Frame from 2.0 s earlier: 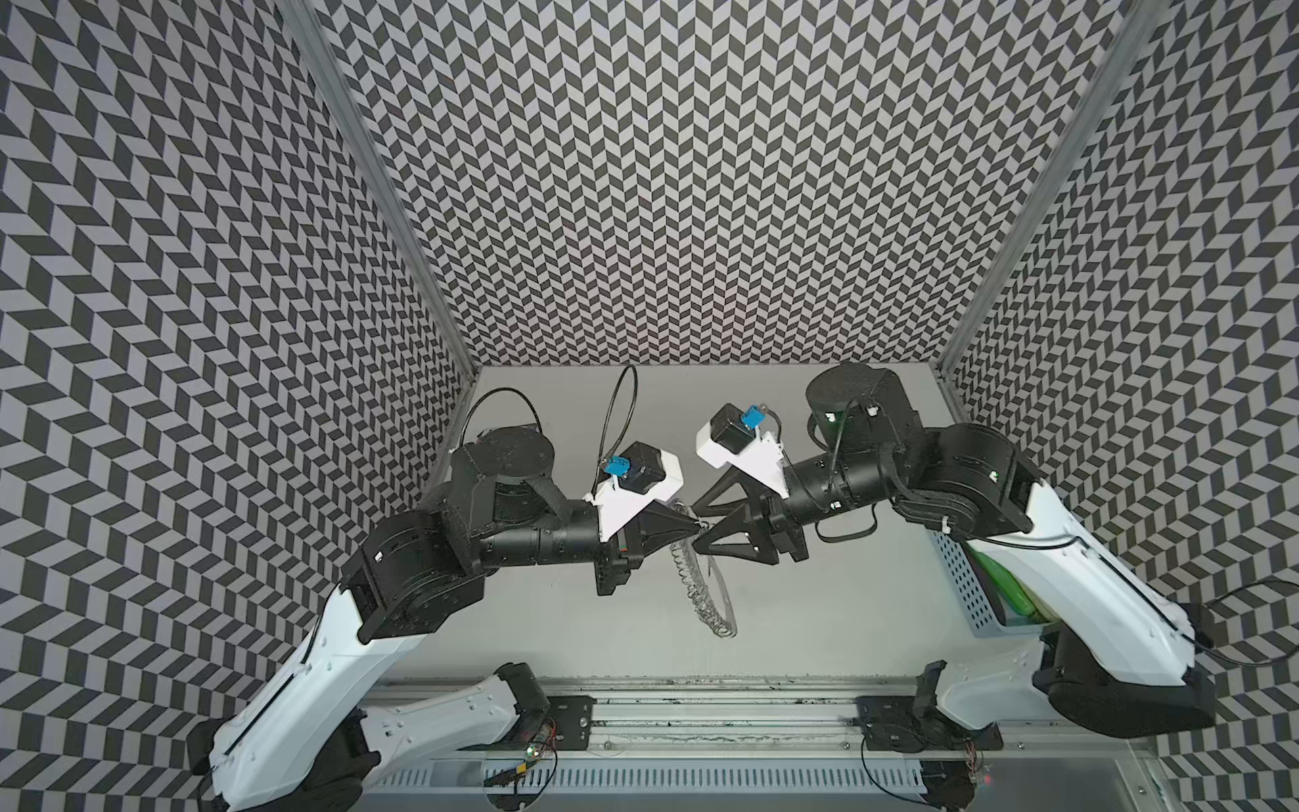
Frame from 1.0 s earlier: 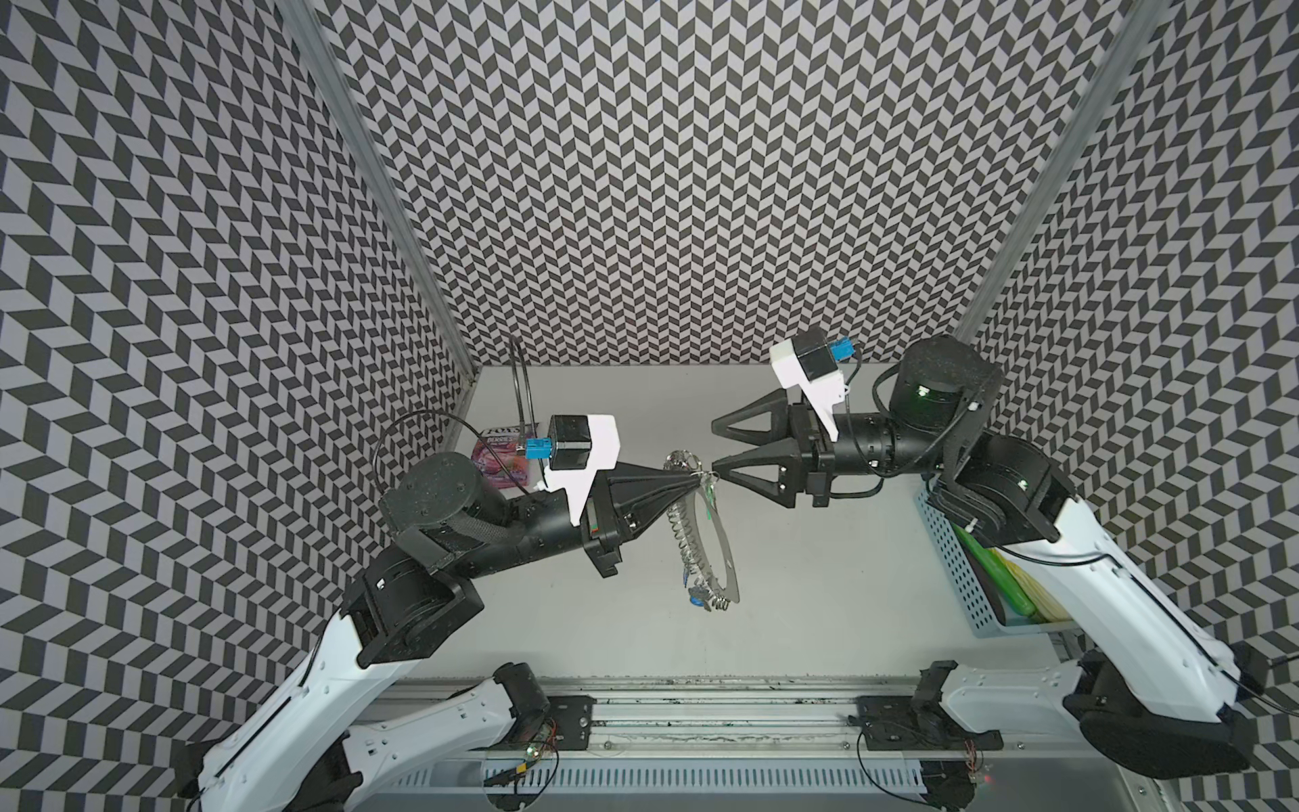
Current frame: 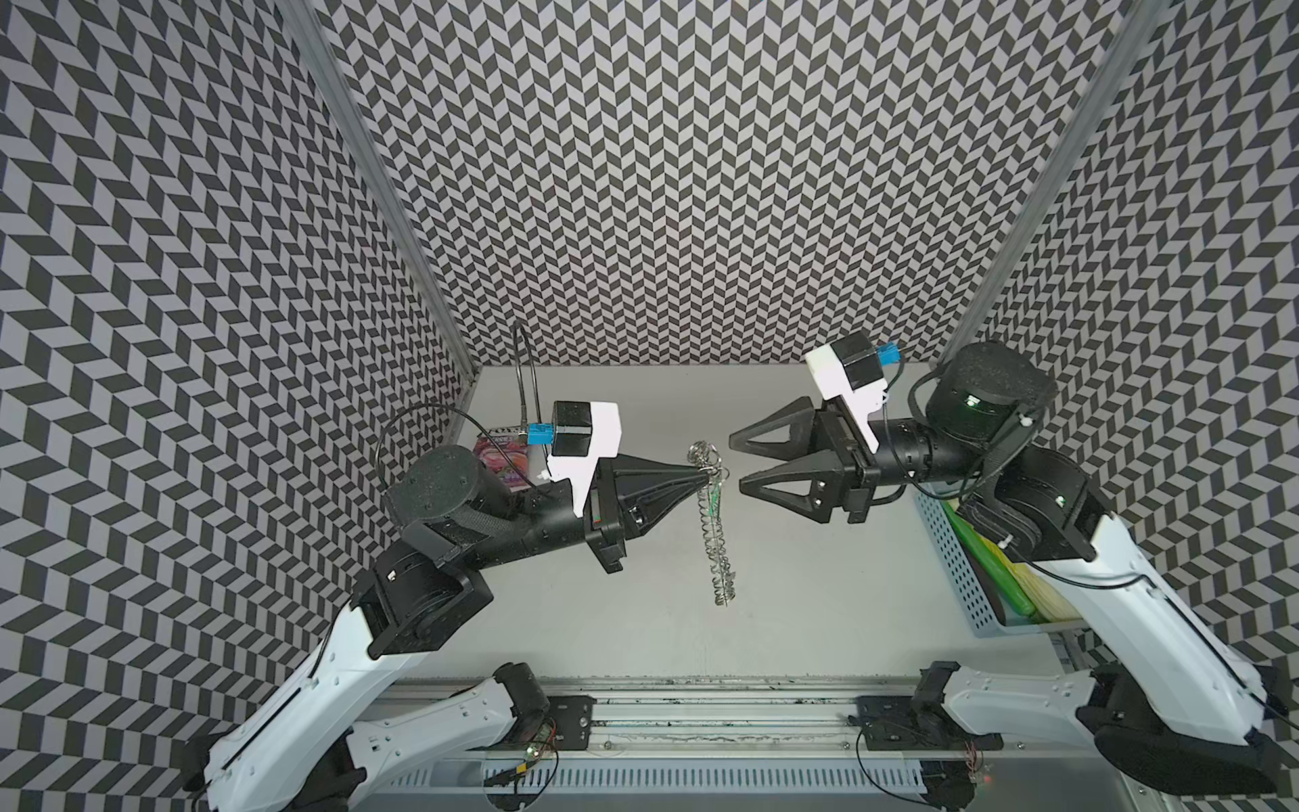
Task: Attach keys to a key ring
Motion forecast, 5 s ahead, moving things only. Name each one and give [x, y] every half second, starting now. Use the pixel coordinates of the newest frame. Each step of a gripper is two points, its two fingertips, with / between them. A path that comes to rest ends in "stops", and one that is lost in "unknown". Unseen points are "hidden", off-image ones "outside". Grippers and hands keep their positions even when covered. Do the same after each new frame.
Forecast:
robot's right gripper: [740, 484]/[731, 445] [730, 476]/[724, 454] [729, 473]/[728, 471] [734, 483]/[733, 481] [732, 488]/[731, 486] [751, 476]/[748, 434] [762, 455]/[754, 421] [749, 464]/[740, 436] [738, 470]/[727, 441] [722, 463]/[720, 456] [721, 458]/[721, 456]

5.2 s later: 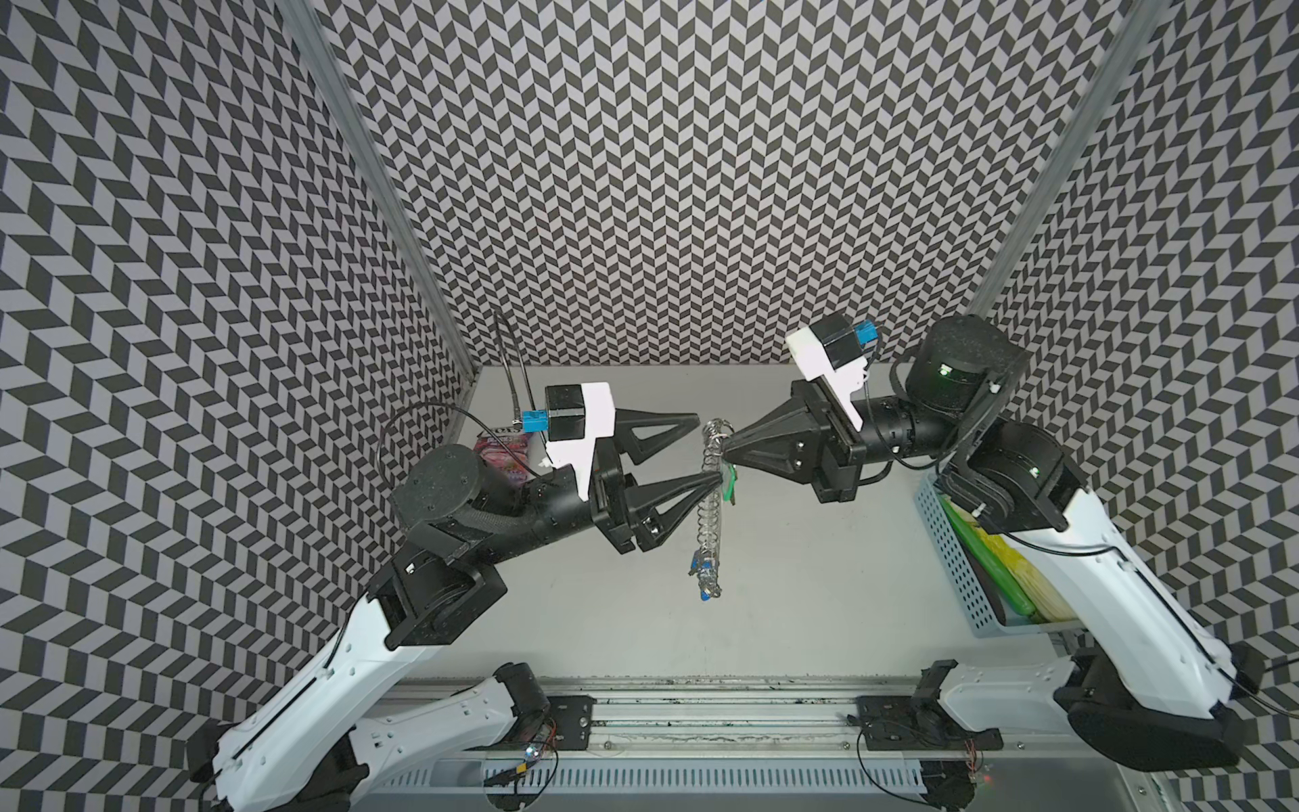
large metal key ring with small loops: [710, 507] [725, 493] [717, 525] [717, 544] [717, 560] [717, 564] [720, 565] [725, 567] [727, 569] [718, 562] [716, 538]
key with green tag: [729, 483] [737, 483] [732, 510] [732, 534] [736, 545] [737, 549] [739, 553] [741, 557] [738, 554] [724, 538] [721, 515]
robot's left gripper: [698, 419]/[719, 471] [655, 390]/[686, 450] [713, 453]/[734, 502] [710, 470]/[724, 506] [719, 492]/[726, 521] [726, 512]/[729, 525] [730, 519]/[732, 528] [732, 528]/[732, 530] [733, 530]/[733, 531] [726, 507]/[727, 508] [715, 483]/[715, 484]
robot's right gripper: [726, 451]/[725, 449] [734, 456]/[734, 454] [722, 493]/[721, 492] [733, 509]/[733, 507] [731, 522]/[731, 520] [731, 525]/[731, 523] [732, 529]/[732, 527] [737, 529]/[737, 527] [737, 530]/[737, 528] [723, 522]/[724, 487] [768, 481]/[775, 432]

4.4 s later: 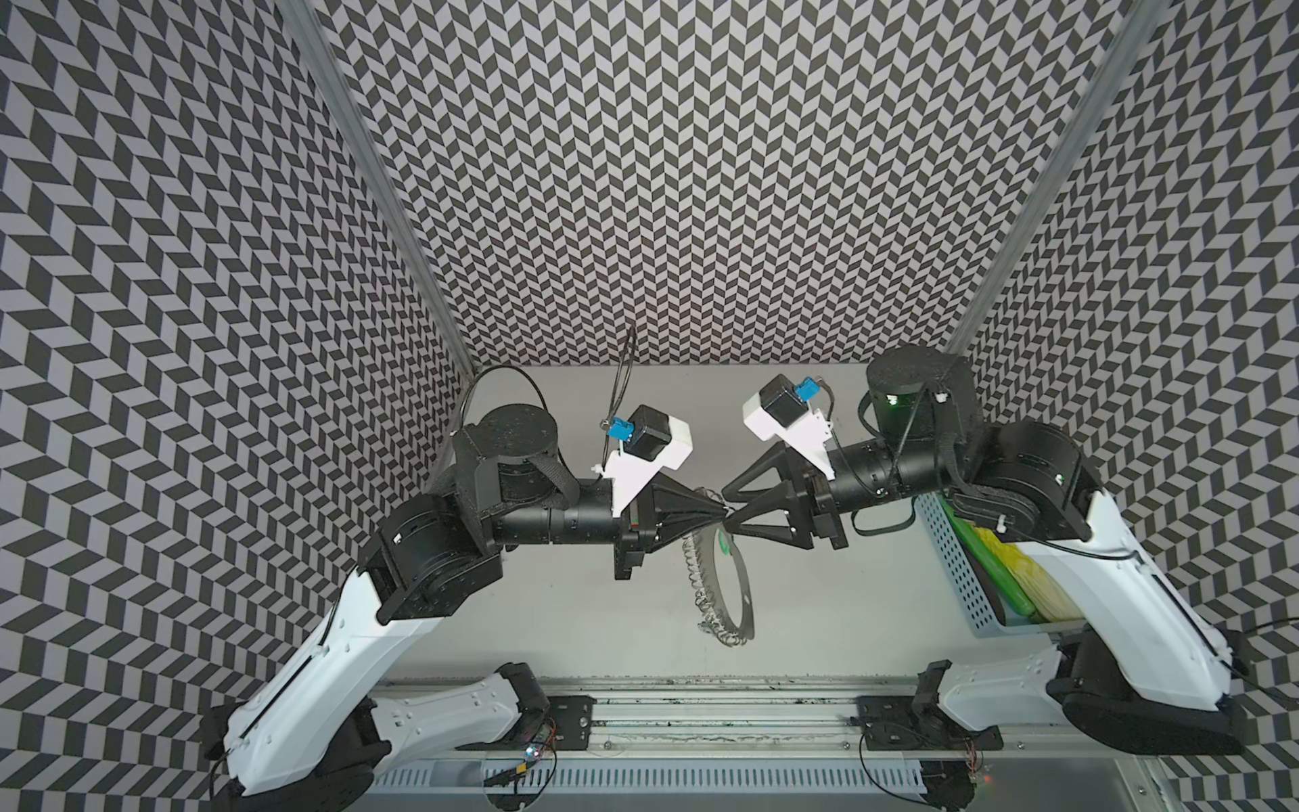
large metal key ring with small loops: [718, 566] [717, 542] [715, 518] [710, 513] [717, 513] [723, 504] [720, 497] [713, 494] [711, 484] [710, 471] [706, 451]
key with green tag: [725, 542] [722, 520] [719, 498] [724, 492] [723, 489] [724, 483] [725, 478] [727, 477] [722, 465] [717, 457] [710, 451]
robot's left gripper: [726, 513]/[726, 514] [718, 488]/[718, 489] [710, 461]/[710, 462] [714, 450]/[714, 451] [716, 450]/[716, 452] [719, 446]/[720, 447] [718, 442]/[718, 443] [707, 422]/[716, 453] [688, 412]/[706, 448] [696, 444]/[717, 482] [717, 477]/[740, 512]
robot's right gripper: [726, 523]/[725, 496] [757, 491]/[765, 440] [735, 467]/[729, 427] [745, 462]/[731, 420] [758, 461]/[738, 417] [734, 455]/[720, 422] [724, 451]/[715, 432] [725, 442]/[724, 440] [730, 427]/[730, 425] [720, 429]/[721, 428] [717, 424]/[718, 423]

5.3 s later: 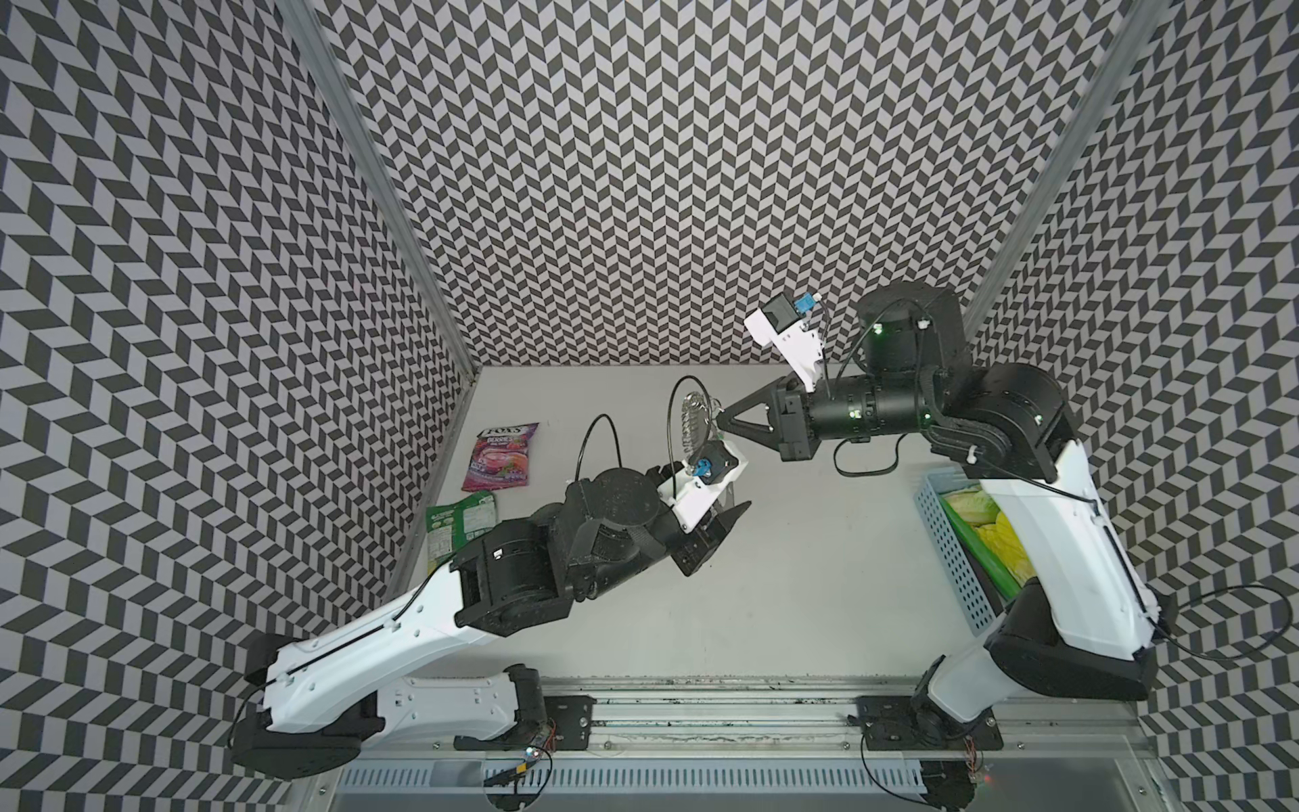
large metal key ring with small loops: [702, 443] [706, 462] [699, 450] [686, 446] [685, 438] [759, 495] [794, 523] [753, 508] [706, 505] [677, 501] [662, 498]
key with green tag: hidden [712, 449] [715, 451] [720, 448] [721, 442] [788, 490] [809, 511] [766, 488] [716, 480] [682, 473] [665, 468]
keys with blue tags: hidden [706, 528] hidden hidden hidden hidden [800, 595] hidden [717, 548] [712, 540] [702, 531]
robot's left gripper: [720, 471]/[746, 502] [690, 456]/[691, 457] [684, 448]/[684, 449] [672, 444]/[673, 445] [670, 436]/[671, 437] [742, 485]/[743, 486] [770, 499]/[771, 499] [730, 482]/[730, 482] [689, 481]/[689, 481] [659, 480]/[659, 480] [642, 474]/[644, 473]
robot's right gripper: [720, 419]/[721, 419] [719, 418]/[720, 417] [733, 428]/[734, 428] [739, 422]/[742, 417] [775, 386]/[784, 379] [832, 378]/[848, 380] [866, 380]/[885, 387] [854, 396]/[869, 402] [832, 419]/[845, 427] [818, 432]/[832, 439] [814, 441]/[828, 447]

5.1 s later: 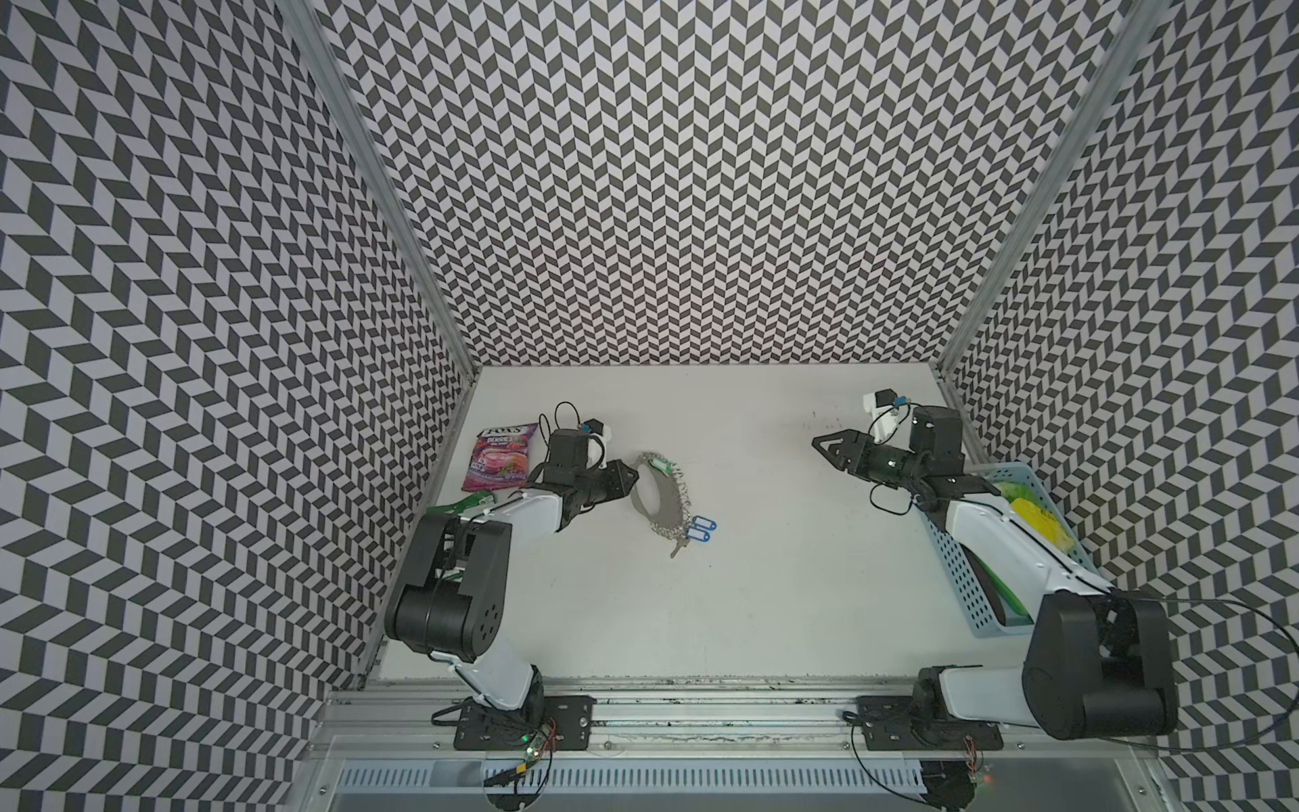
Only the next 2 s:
robot's left gripper: [632, 477]/[639, 475] [585, 470]/[627, 460] [519, 420]/[572, 406] [509, 470]/[560, 457] [500, 477]/[550, 464]
robot's right gripper: [814, 441]/[828, 448] [816, 440]/[837, 447] [852, 395]/[899, 401] [863, 446]/[917, 448] [852, 478]/[903, 477]

